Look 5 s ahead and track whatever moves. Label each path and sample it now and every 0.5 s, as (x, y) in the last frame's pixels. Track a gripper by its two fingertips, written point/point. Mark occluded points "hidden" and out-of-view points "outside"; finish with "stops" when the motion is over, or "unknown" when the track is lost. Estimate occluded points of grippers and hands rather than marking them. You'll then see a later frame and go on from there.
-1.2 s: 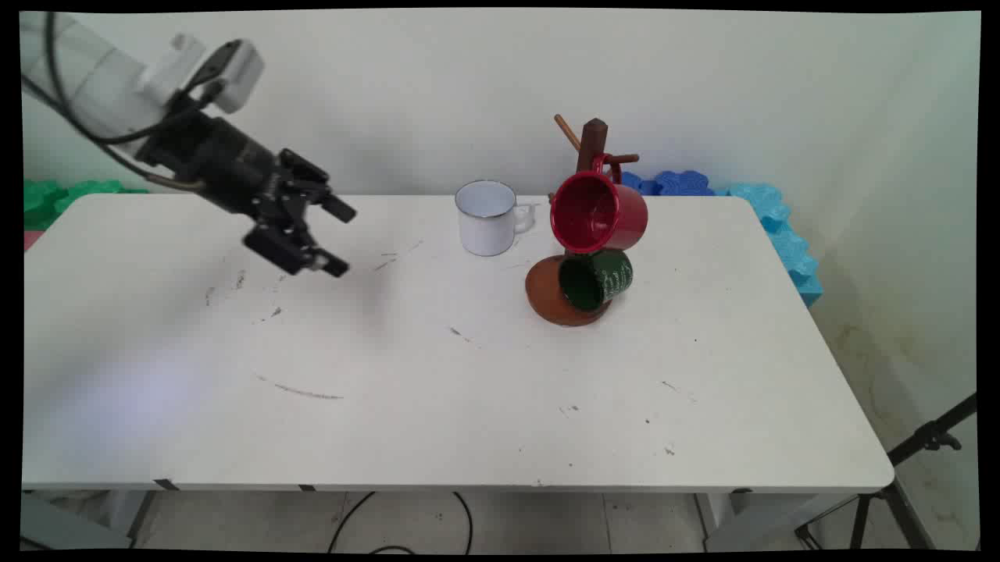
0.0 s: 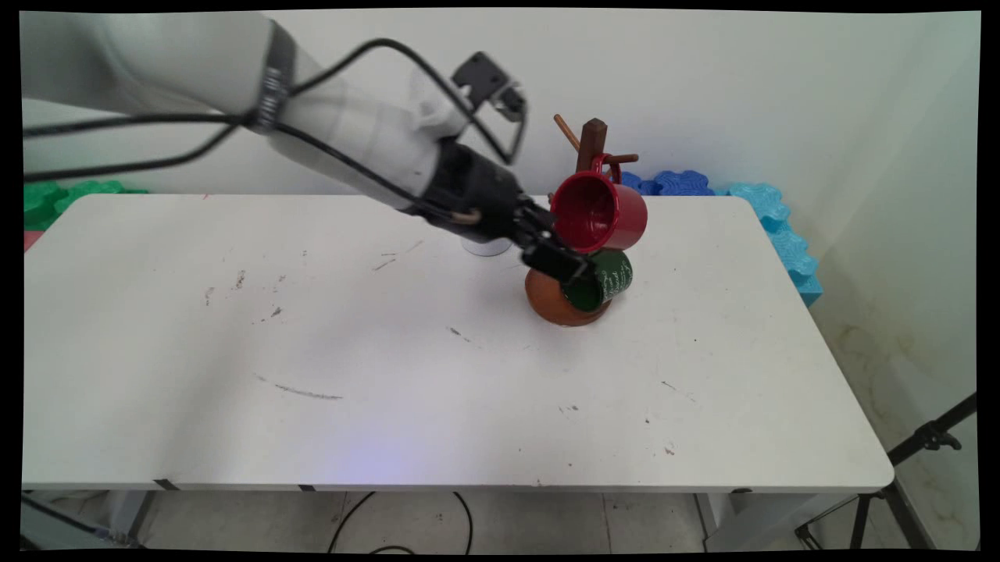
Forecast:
red mug: (598, 209) (598, 209) (598, 209) (600, 209) (607, 209) (615, 209) (622, 209) (628, 208) (617, 207) (543, 211) (462, 229)
robot gripper: (587, 272)/(566, 226) (641, 262)/(597, 210) (655, 260)/(604, 206) (655, 259)/(608, 206) (652, 252)/(617, 213) (648, 245)/(626, 221) (647, 241)/(634, 227) (652, 243)/(640, 228) (638, 246)/(626, 230) (559, 252)/(549, 238) (470, 267)/(465, 255)

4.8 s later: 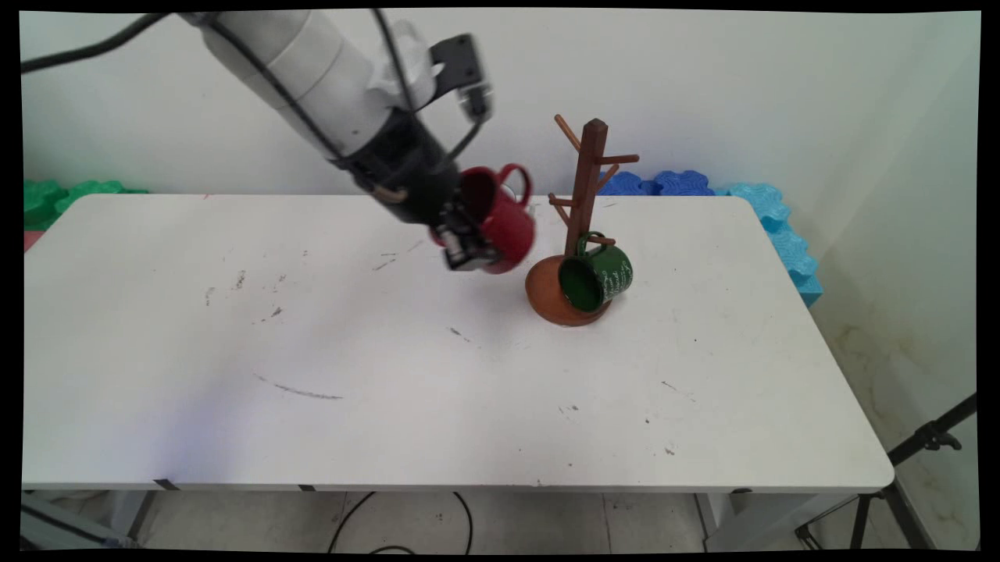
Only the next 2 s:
red mug: (483, 220) (431, 242) (431, 268) (436, 282) (443, 291)
robot gripper: (495, 259)/(487, 247) (432, 280)/(430, 269) (423, 299)/(424, 290) (427, 312)/(429, 303) (435, 323)/(436, 313)

